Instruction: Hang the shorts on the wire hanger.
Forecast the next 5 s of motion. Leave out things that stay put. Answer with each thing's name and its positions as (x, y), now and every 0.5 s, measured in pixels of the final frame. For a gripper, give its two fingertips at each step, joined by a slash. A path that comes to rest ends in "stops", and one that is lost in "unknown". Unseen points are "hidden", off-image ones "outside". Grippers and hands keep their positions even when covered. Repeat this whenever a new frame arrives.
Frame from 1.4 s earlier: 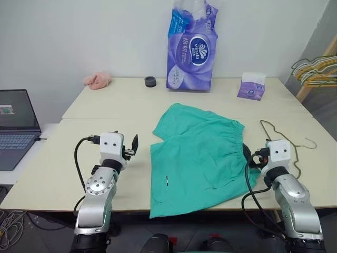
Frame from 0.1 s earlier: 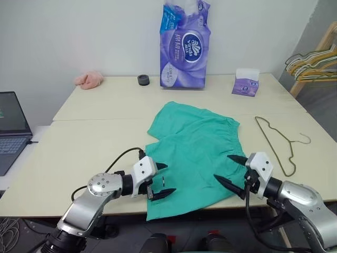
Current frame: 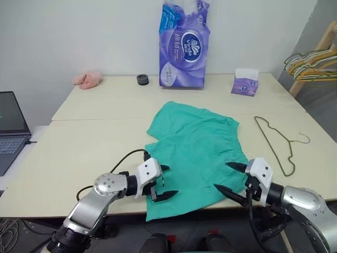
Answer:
green shorts: (193, 157) (192, 154) (191, 150) (189, 151) (188, 160) (187, 169) (186, 174) (185, 174) (184, 173) stops
green wire hanger: (282, 143) (281, 142) (279, 141) (277, 140) (276, 140) (276, 140) (276, 140) (275, 139) (274, 139) (258, 138) (232, 136)
left gripper: (170, 168)/(179, 191) (169, 167)/(176, 182) (168, 166)/(174, 173) (166, 170)/(171, 173) (163, 183)/(167, 189) (159, 196)/(163, 205) (165, 192)/(168, 207) (177, 168)/(182, 187) (189, 143)/(196, 166) (183, 137)/(190, 159) (169, 135)/(176, 152)
right gripper: (213, 184)/(226, 163) (221, 180)/(228, 161) (229, 175)/(230, 158) (234, 172)/(232, 162) (237, 183)/(235, 174) (241, 193)/(238, 186) (249, 194)/(247, 184) (261, 177)/(262, 170) (273, 159)/(277, 156) (268, 153)/(272, 151) (251, 148)/(253, 145)

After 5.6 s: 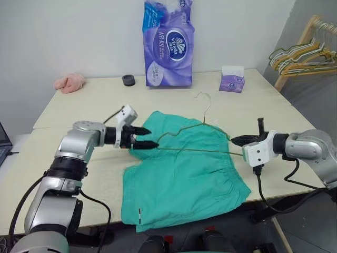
green wire hanger: (200, 134) (194, 138) (189, 139) (191, 140) (194, 136) (202, 144) (207, 152) (211, 151) (215, 148) (261, 154) (260, 162)
left gripper: (152, 132)/(159, 145) (158, 147)/(162, 156) (163, 157)/(164, 163) (163, 159)/(166, 163) (167, 152)/(170, 155) (173, 155)/(174, 159) (176, 159)/(177, 163) (176, 151)/(179, 160) (176, 139)/(180, 154) (168, 137)/(173, 149) (171, 137)/(175, 151)
right gripper: (231, 141)/(231, 139) (224, 143)/(223, 141) (219, 143)/(218, 141) (223, 154)/(221, 143) (234, 157)/(238, 140) (233, 166)/(237, 153) (232, 176)/(235, 166) (234, 177)/(235, 172) (236, 180)/(237, 177) (270, 198)/(271, 196) (271, 207)/(272, 204)

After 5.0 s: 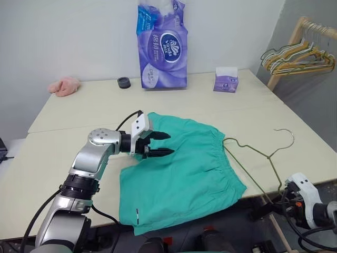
green wire hanger: (260, 162) (251, 156) (242, 149) (227, 136) (208, 127) (196, 138) (191, 142) (187, 143) (197, 148) (198, 143) (195, 139)
left gripper: (171, 137)/(175, 151) (164, 130)/(169, 143) (163, 125)/(168, 138) (161, 116)/(168, 130) (158, 95)/(167, 113) (171, 116)/(170, 140) (170, 132)/(169, 151) (166, 144)/(169, 148) (169, 147)/(172, 150) (169, 140)/(172, 143) (168, 139)/(170, 141)
right gripper: (271, 207)/(272, 204) (262, 198)/(264, 195) (255, 187)/(257, 185) (237, 168)/(239, 166) (224, 158)/(225, 156) (220, 162)/(222, 160) (220, 161)/(221, 158) (219, 159)/(221, 156) (246, 161)/(248, 138) (235, 185)/(248, 166) (220, 182)/(235, 169)

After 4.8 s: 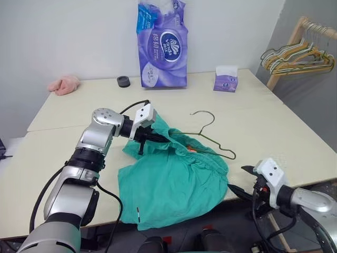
green shorts: (173, 171) (173, 171) (175, 172) (176, 174) (177, 175) (178, 176) (177, 174) (178, 174) (179, 175) (180, 176) (185, 175)
green wire hanger: (195, 140) (195, 139) (193, 143) (189, 148) (186, 152) (184, 153) (184, 153) (186, 153) (187, 154) (187, 154) (191, 150)
left gripper: (168, 139)/(170, 141) (168, 139)/(170, 141) (165, 143)/(167, 145) (161, 148)/(163, 151) (156, 153)/(159, 156) (154, 152)/(157, 155) (157, 150)/(159, 153) (159, 151)/(161, 153) (159, 151)/(162, 154) (159, 150)/(162, 153) (160, 137)/(163, 147)
right gripper: (227, 184)/(241, 167) (209, 180)/(226, 171) (222, 175)/(223, 173) (226, 175)/(227, 173) (229, 175)/(230, 173) (229, 171)/(231, 170) (219, 167)/(221, 165) (212, 168)/(216, 163) (210, 172)/(216, 161) (209, 172)/(215, 163) (214, 169)/(217, 167)

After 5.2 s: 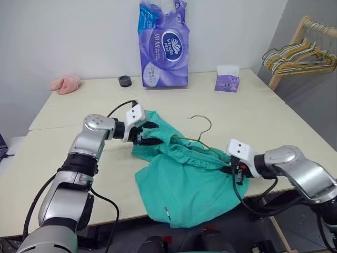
green shorts: (188, 174) (195, 177) (199, 175) (203, 175) (204, 176) (204, 176) (206, 178) (210, 181) (211, 178) (214, 175) (272, 155)
green wire hanger: (194, 148) (198, 151) (203, 148) (207, 151) (208, 152) (207, 153) (211, 155) (214, 159) (215, 150) (228, 145) (313, 124)
left gripper: (160, 126)/(164, 142) (161, 134)/(164, 151) (166, 125)/(169, 143) (163, 131)/(164, 151) (162, 142)/(161, 159) (161, 148)/(159, 154) (162, 144)/(159, 148) (159, 141)/(158, 145) (157, 126)/(159, 133) (154, 112)/(162, 124) (212, 124)/(216, 142)
right gripper: (219, 170)/(221, 168) (226, 174)/(228, 172) (230, 172)/(232, 170) (236, 169)/(238, 168) (238, 169)/(240, 167) (238, 170)/(240, 168) (240, 174)/(242, 173) (244, 179)/(246, 177) (242, 177)/(243, 175) (249, 179)/(250, 178) (304, 165)/(306, 163)

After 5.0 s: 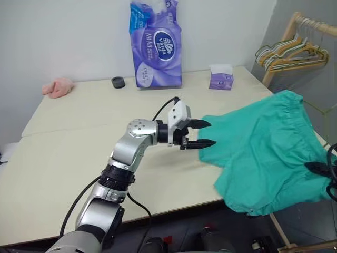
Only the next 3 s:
green shorts: (272, 155) (326, 136) (331, 144) (332, 148) (330, 148) (324, 148) (328, 150)
left gripper: (212, 124)/(216, 142) (256, 116)/(261, 138) (278, 105)/(282, 130) (294, 98)/(297, 125) (309, 94)/(311, 124) (253, 95)/(259, 117) (192, 93)/(205, 105)
right gripper: (304, 165)/(306, 163) outside outside outside outside outside (252, 111)/(279, 106)

